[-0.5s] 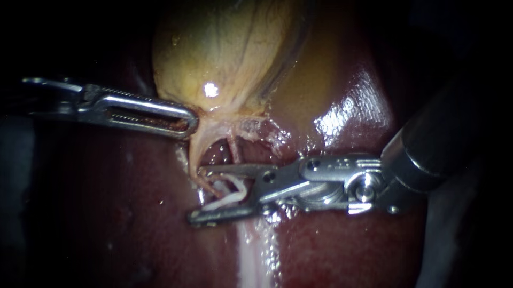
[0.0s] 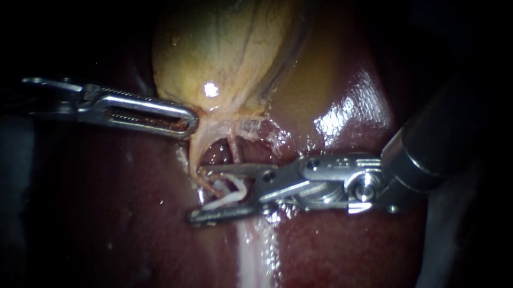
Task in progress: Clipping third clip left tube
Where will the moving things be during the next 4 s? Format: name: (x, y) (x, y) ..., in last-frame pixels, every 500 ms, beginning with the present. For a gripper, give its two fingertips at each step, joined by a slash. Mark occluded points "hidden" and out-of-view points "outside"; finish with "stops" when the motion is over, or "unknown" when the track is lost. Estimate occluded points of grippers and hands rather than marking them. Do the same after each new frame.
white surgical clip: (224, 190) (230, 185) (237, 180) (228, 180) (205, 186) (200, 173) (198, 162) stops
right gripper: (199, 170)/(189, 218) (206, 165)/(196, 212) (213, 160)/(202, 206) (208, 161)/(192, 208) (176, 169)/(172, 212) (174, 156)/(166, 196) (170, 151)/(165, 177) (168, 154)/(166, 164) (171, 155)/(168, 166)

